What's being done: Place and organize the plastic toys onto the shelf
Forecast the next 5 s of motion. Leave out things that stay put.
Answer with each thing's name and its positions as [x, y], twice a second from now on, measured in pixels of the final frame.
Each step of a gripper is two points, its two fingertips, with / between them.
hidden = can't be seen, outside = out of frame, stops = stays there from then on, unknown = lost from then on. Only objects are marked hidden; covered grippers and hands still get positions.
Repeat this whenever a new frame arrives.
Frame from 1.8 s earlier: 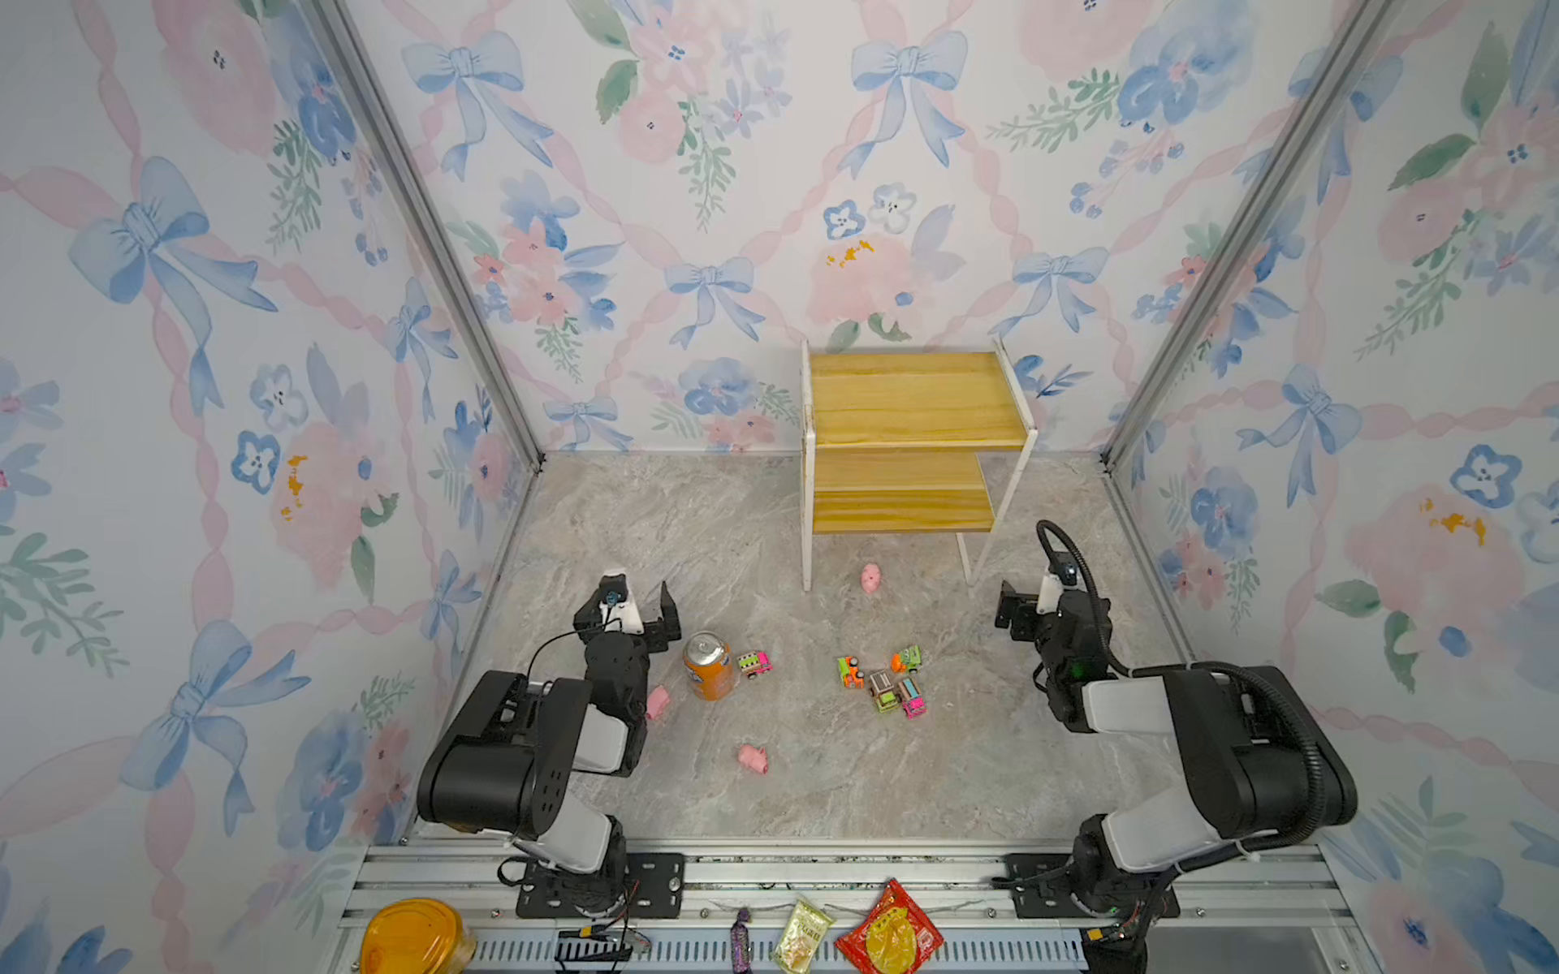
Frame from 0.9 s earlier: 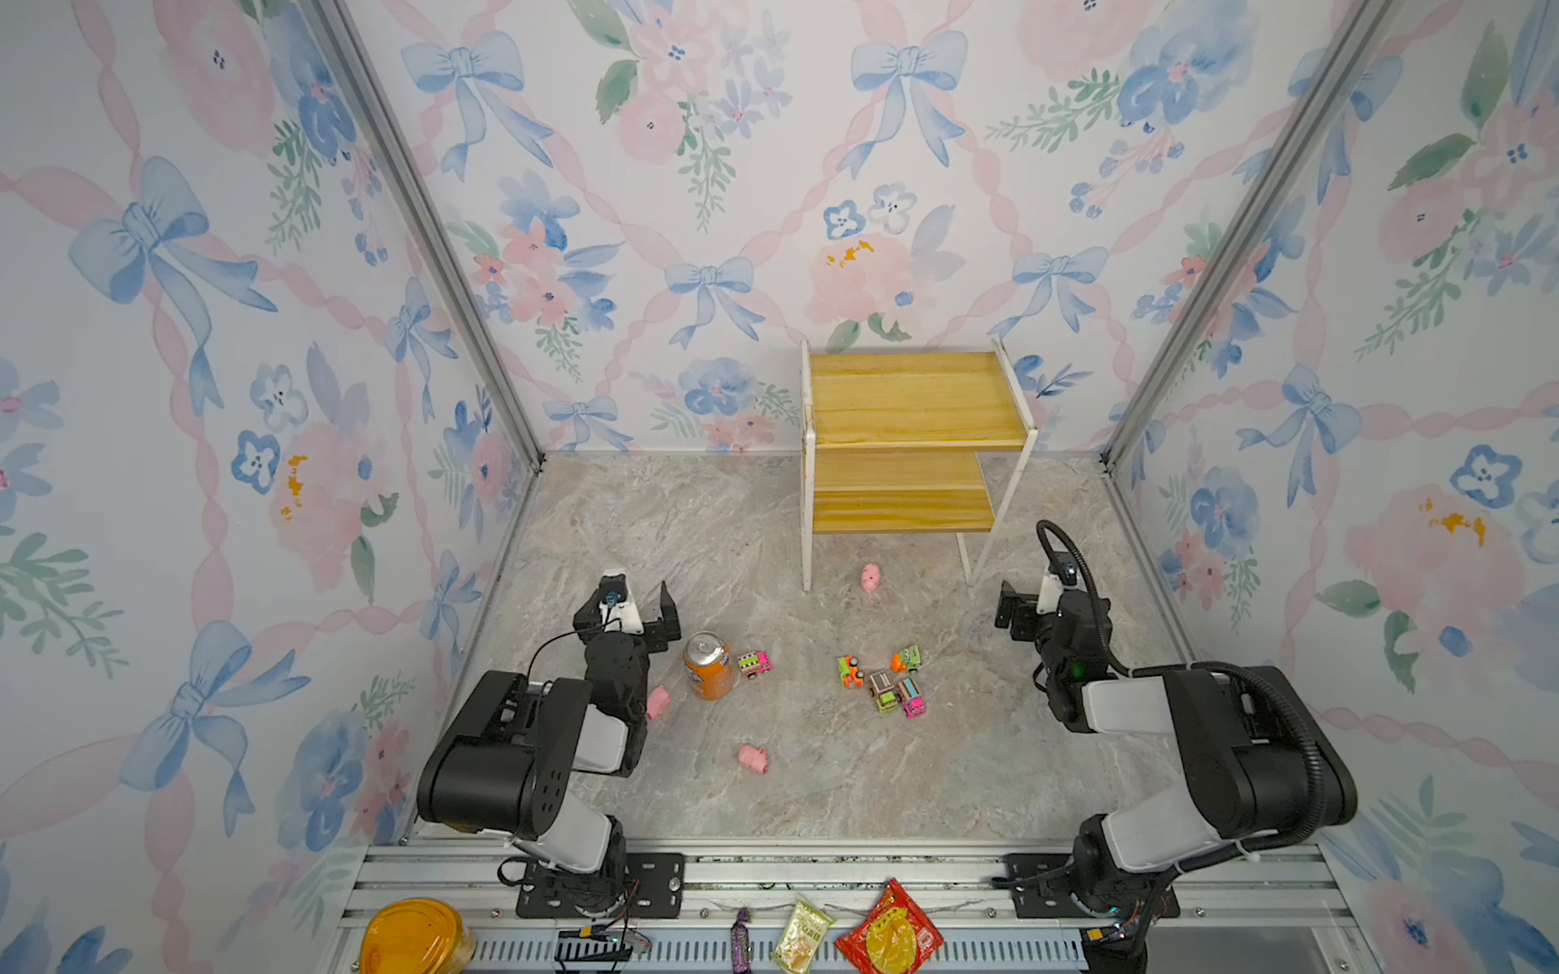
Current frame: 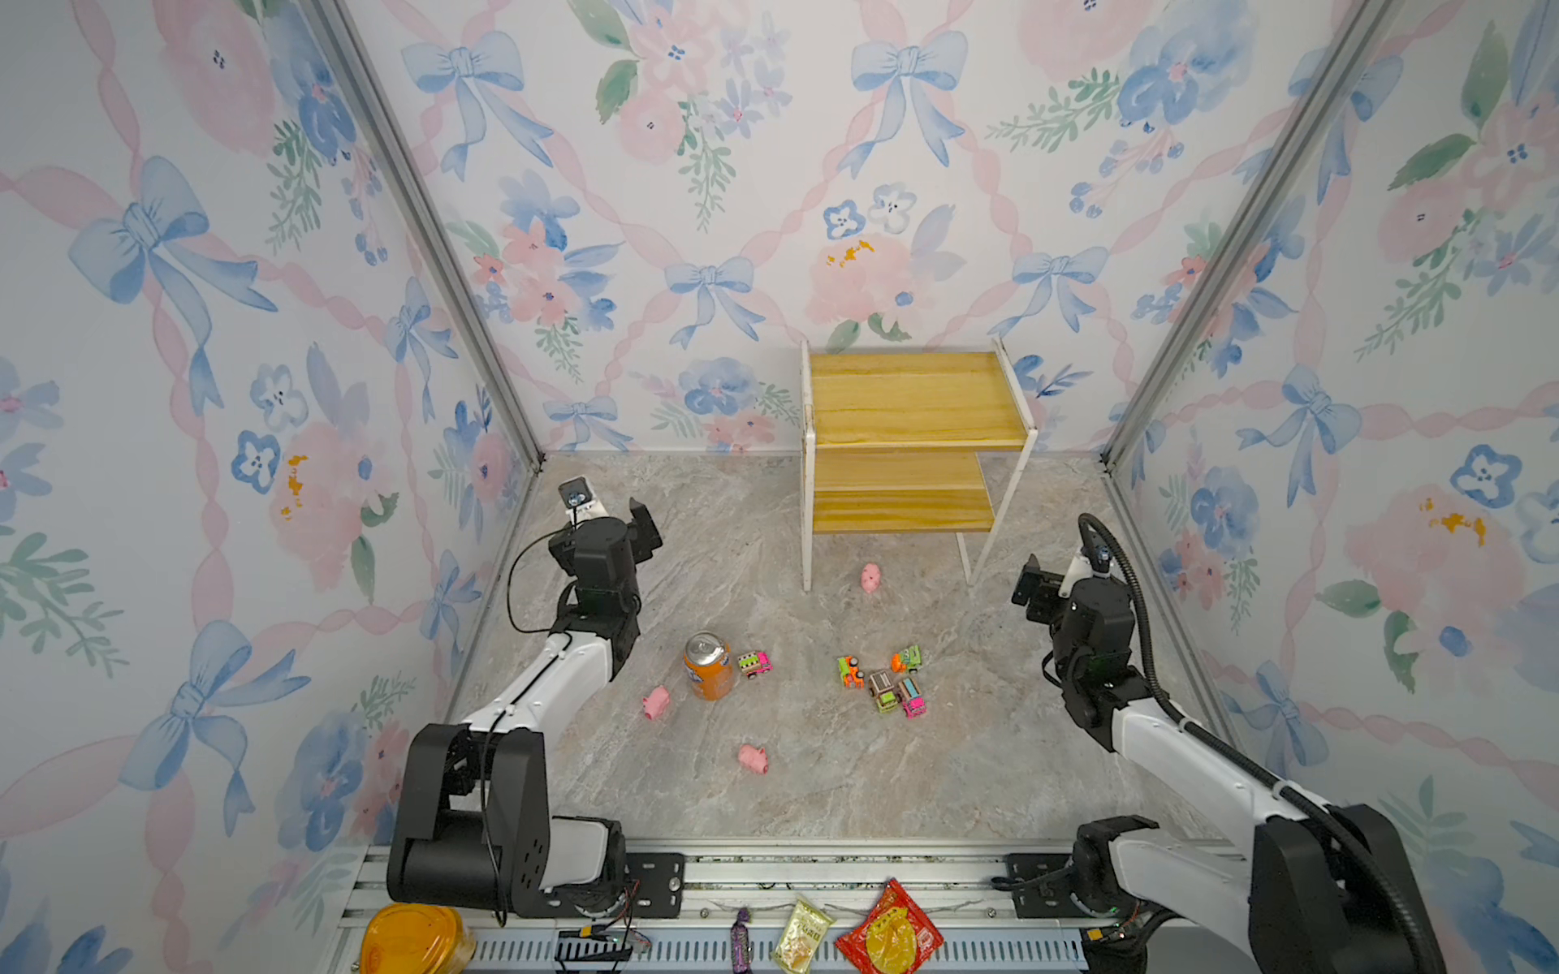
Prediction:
pink toy pig: [753, 760] [753, 760] [753, 760] [753, 760] [753, 760] [753, 760] [754, 756] [782, 734] hidden hidden hidden
robot's left gripper: [574, 520]/[630, 498] [667, 519]/[723, 513] [701, 548]/[756, 552] [632, 564]/[680, 551] [635, 564]/[682, 550] [635, 564]/[682, 550] [636, 564]/[682, 550] [635, 560]/[681, 546] [647, 555]/[694, 544] [672, 555]/[718, 548] [684, 559]/[730, 554]
robot's right gripper: [1031, 558]/[1096, 571] [965, 610]/[1029, 610] [897, 670]/[947, 649] [790, 741]/[816, 699] [749, 773]/[765, 728] [738, 781]/[751, 741] [742, 775]/[750, 750] [763, 735]/[770, 720] [842, 688]/[853, 677] [969, 660]/[984, 661] [982, 657]/[996, 660]

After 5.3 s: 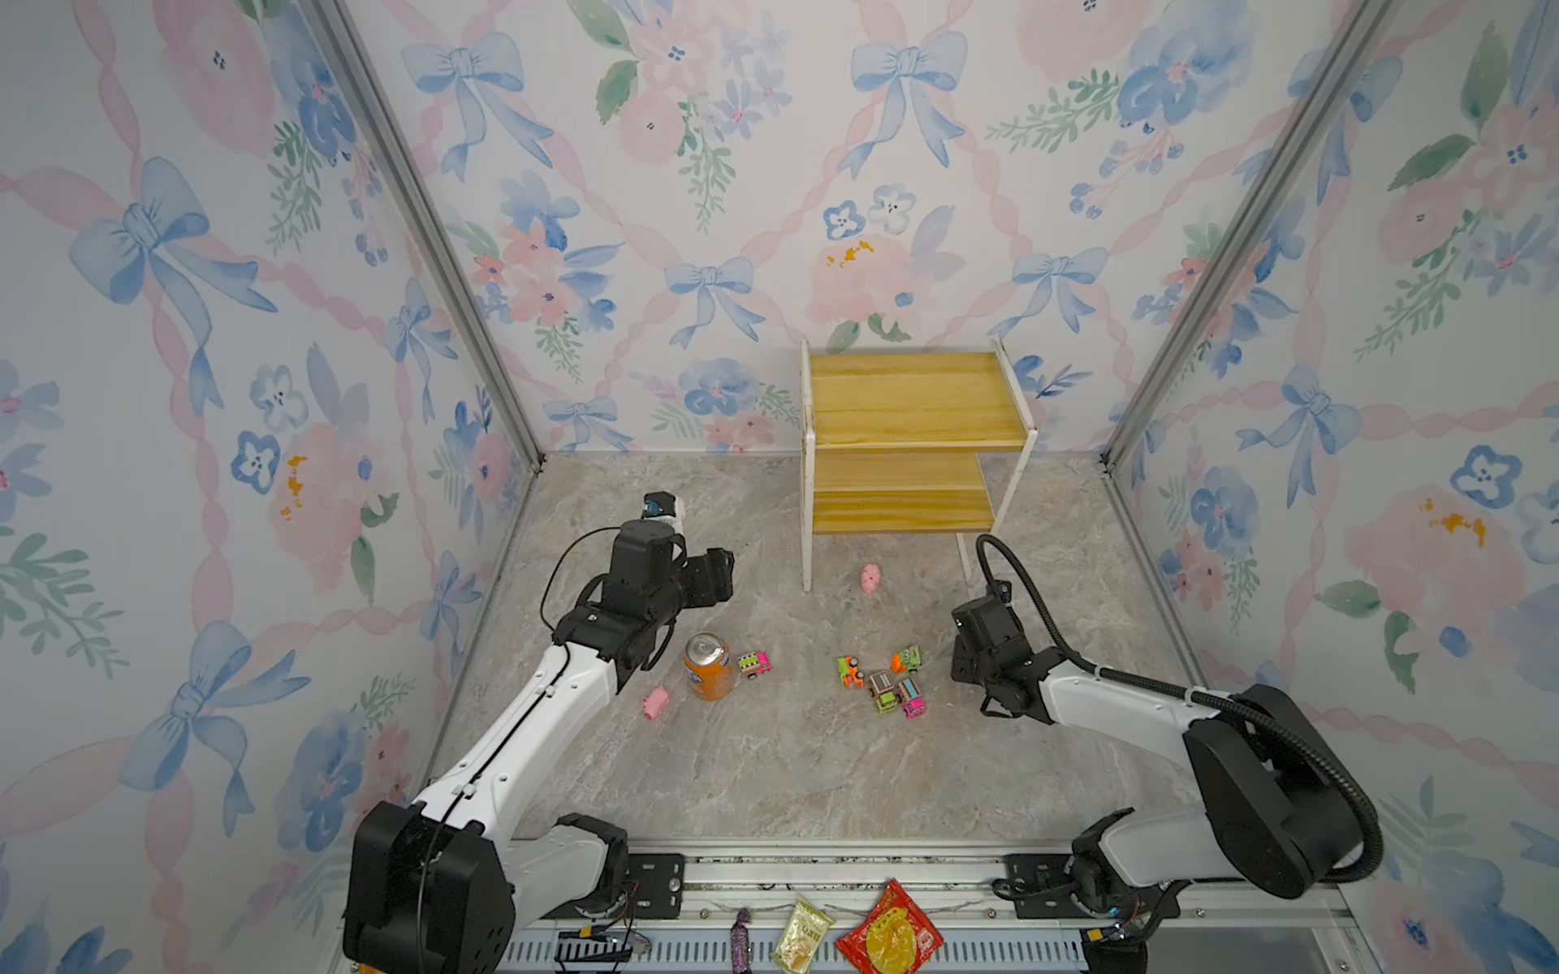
pink toy pig: hidden hidden hidden hidden hidden hidden hidden [938, 667] [938, 660] [941, 607] [917, 559]
robot's right gripper: [967, 648]/[989, 651] [950, 647]/[976, 651] [933, 649]/[959, 651] [948, 656]/[978, 659] [942, 665]/[970, 667] [932, 669]/[959, 670] [931, 674]/[965, 674] [926, 666]/[955, 663] [931, 660]/[946, 658] [946, 611]/[962, 610] [916, 554]/[931, 555]

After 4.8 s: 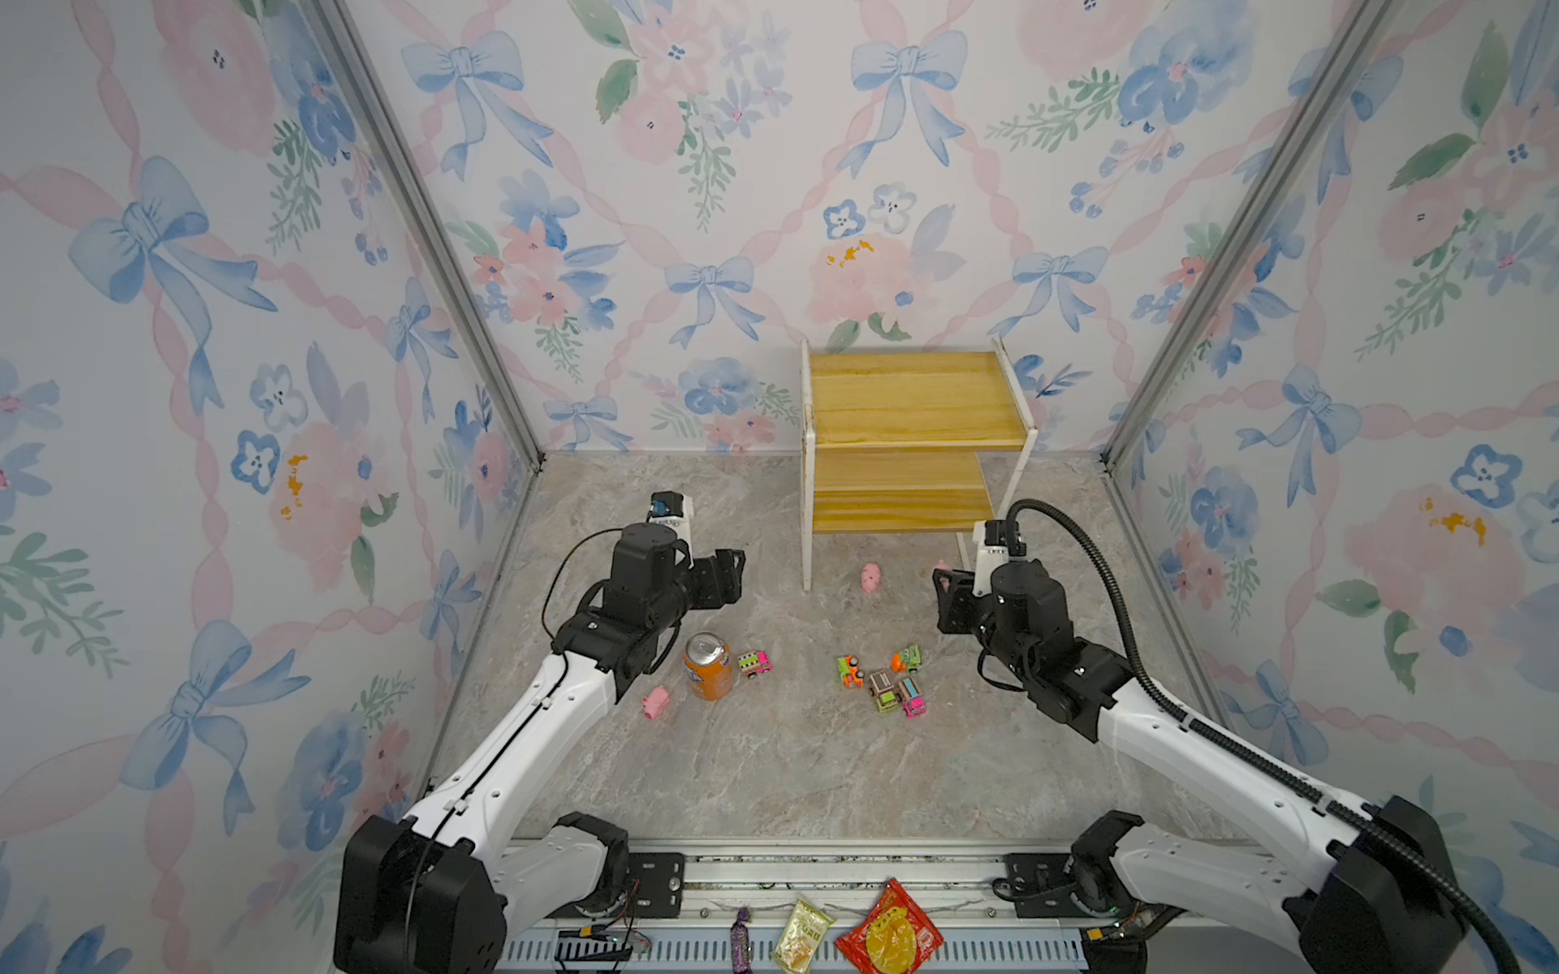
pink toy pig: [943, 572] [878, 539] [836, 513] [821, 502] stops
robot's right gripper: [935, 572]/[950, 573] [868, 535]/[882, 535] [825, 517]/[840, 517] [814, 495]/[830, 495] [813, 489]/[830, 488] [816, 486]/[837, 485] [811, 484]/[846, 483] [824, 478]/[863, 479] [851, 503]/[890, 503] [851, 595]/[888, 587] [849, 623]/[887, 621]

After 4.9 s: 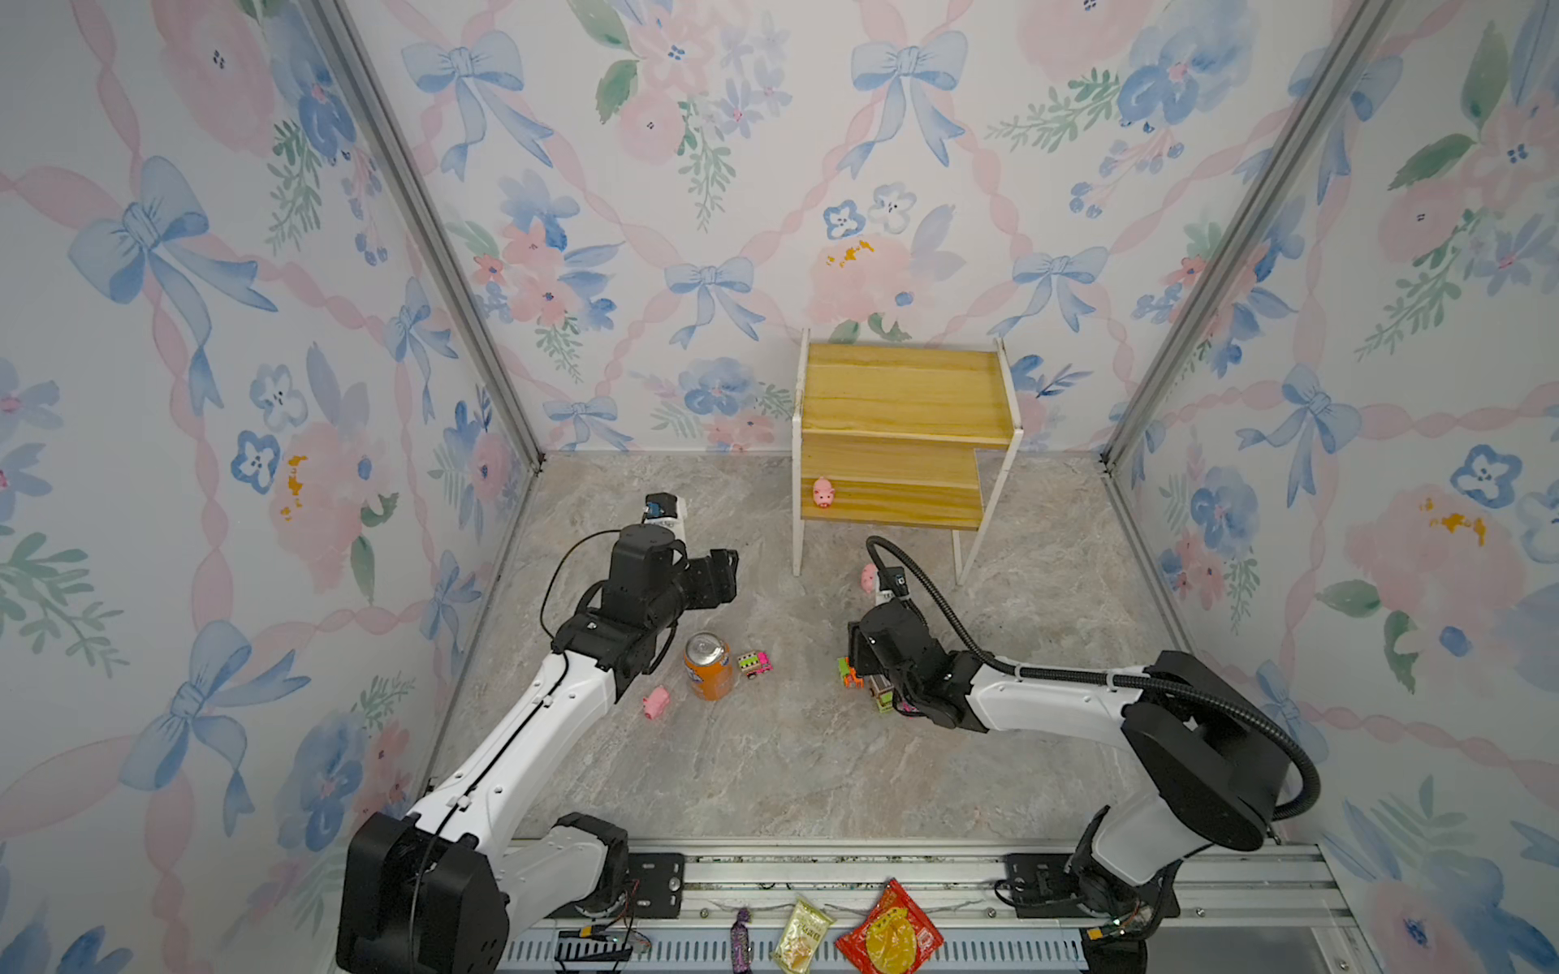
robot's right gripper: [850, 625]/[888, 622] [850, 594]/[886, 597] [854, 580]/[885, 584] [856, 574]/[883, 578] [864, 578]/[874, 580] [876, 584]/[881, 584] [936, 655]/[944, 655] [952, 686]/[963, 687] [944, 669]/[968, 672] [936, 658]/[960, 660] [933, 671]/[953, 669]

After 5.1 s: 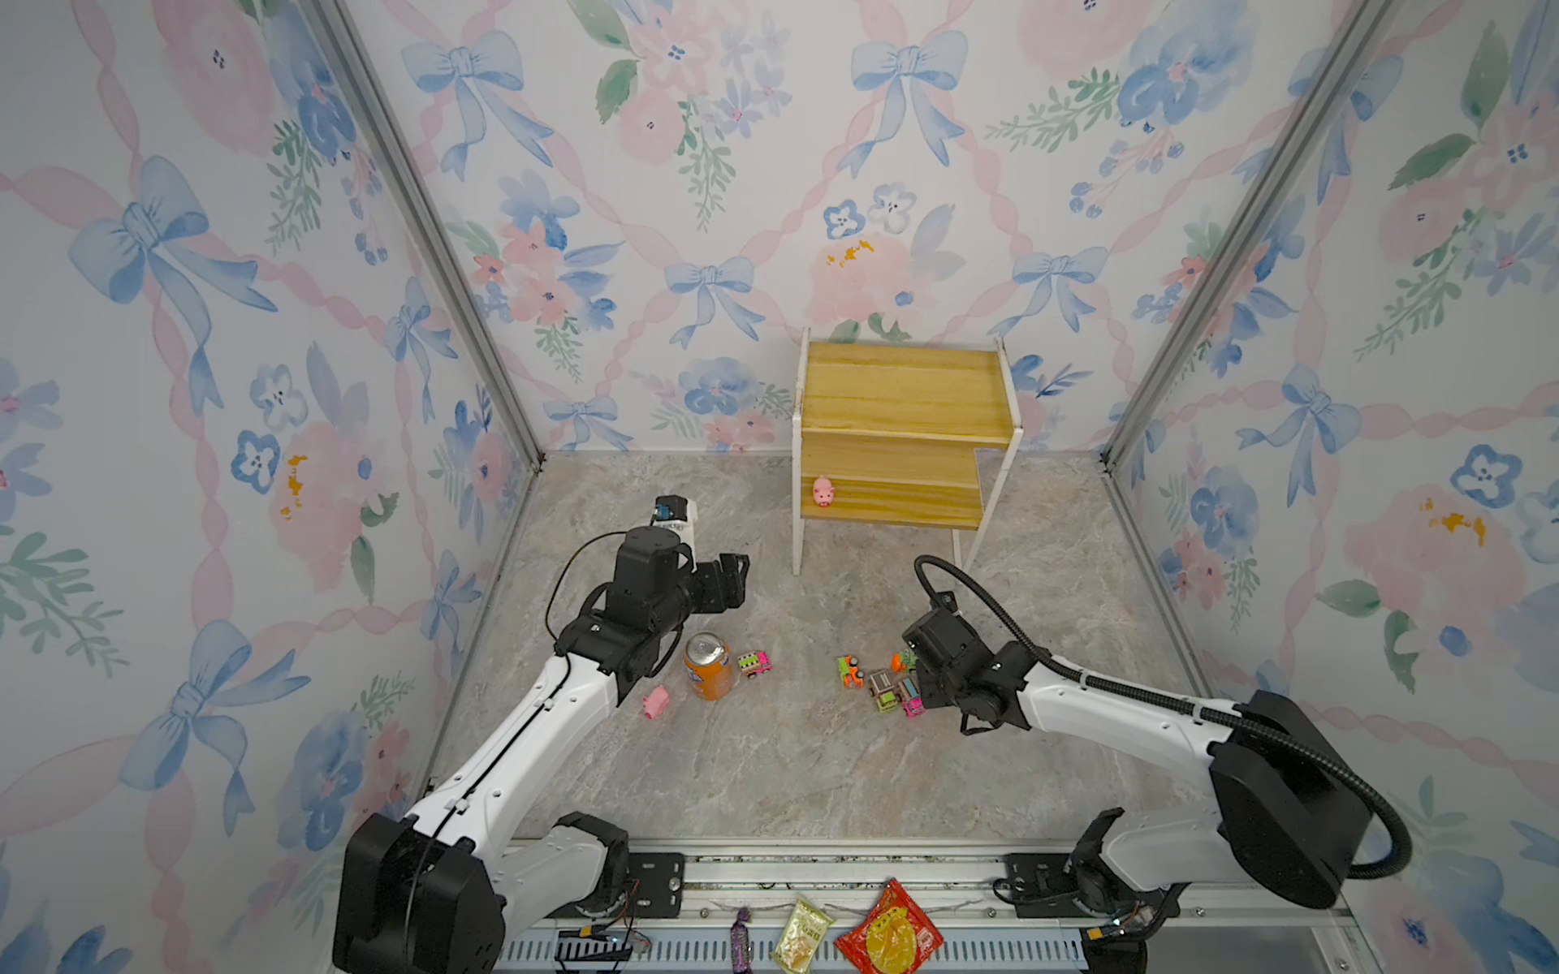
robot's right gripper: [933, 673]/[951, 670] [941, 677]/[958, 674] [950, 677]/[968, 674] [953, 677]/[971, 675] [960, 662]/[969, 662] [861, 652]/[871, 650] [774, 676]/[783, 674] [771, 673]/[786, 671] [788, 668]/[804, 665] [806, 663]/[825, 657] [786, 687]/[807, 677]

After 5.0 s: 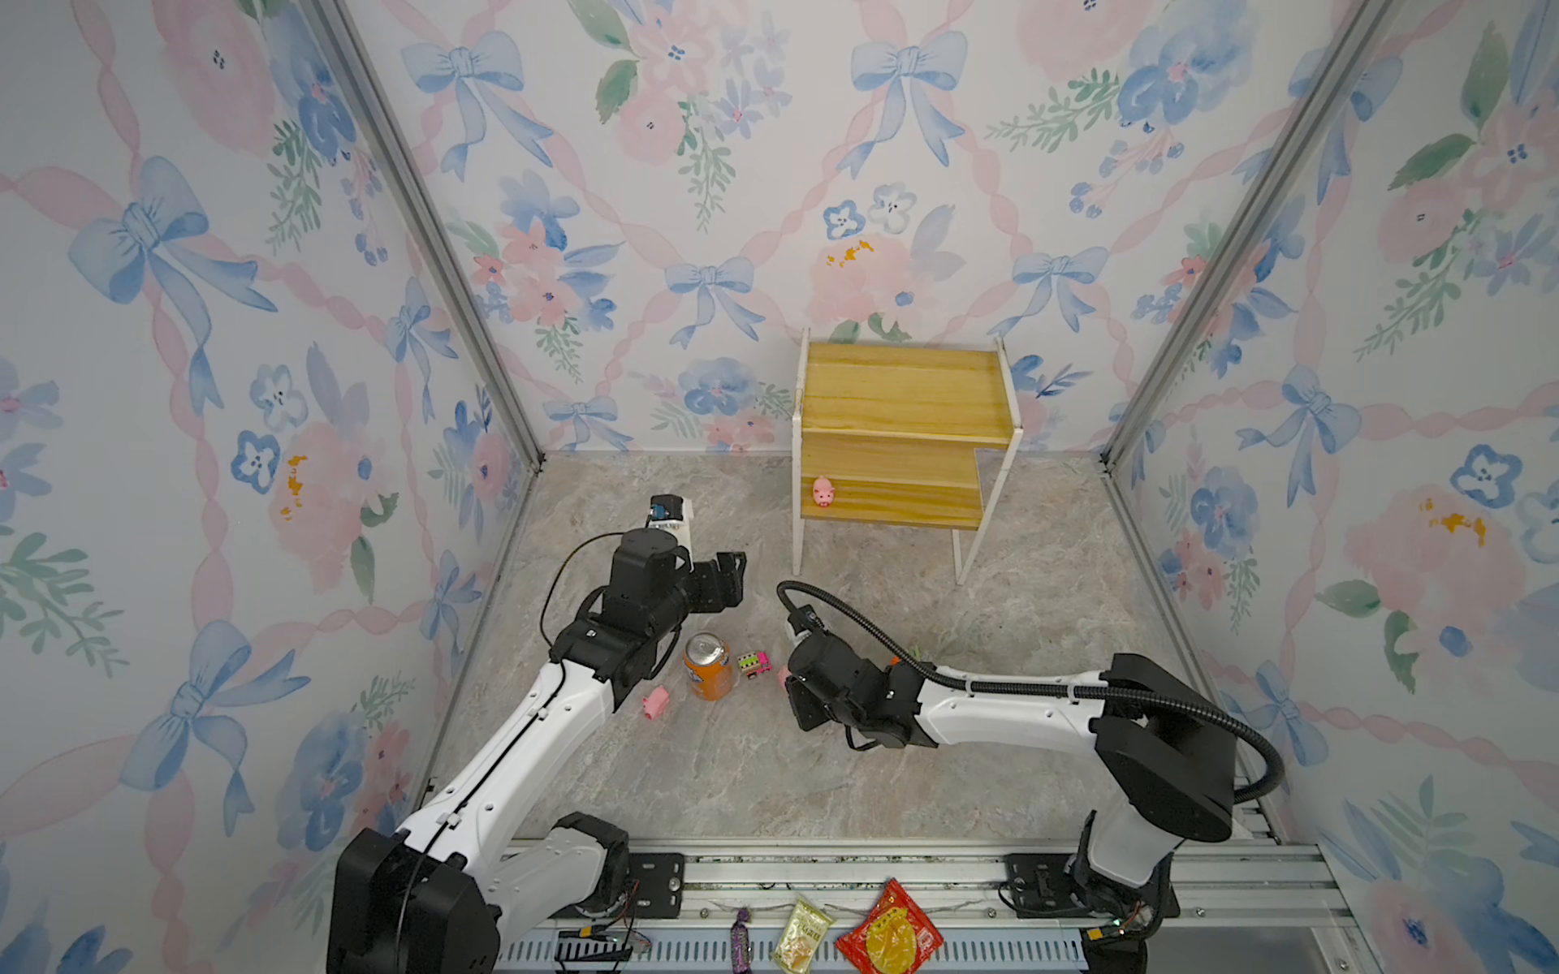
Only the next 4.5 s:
robot's right gripper: [786, 687]/[807, 677] [782, 696]/[804, 685] [797, 689]/[820, 681] [806, 673]/[829, 667] [793, 660]/[817, 654] [777, 644]/[802, 639] [772, 631]/[802, 623] [781, 654]/[808, 637] [768, 667]/[789, 646] [758, 668]/[776, 648]

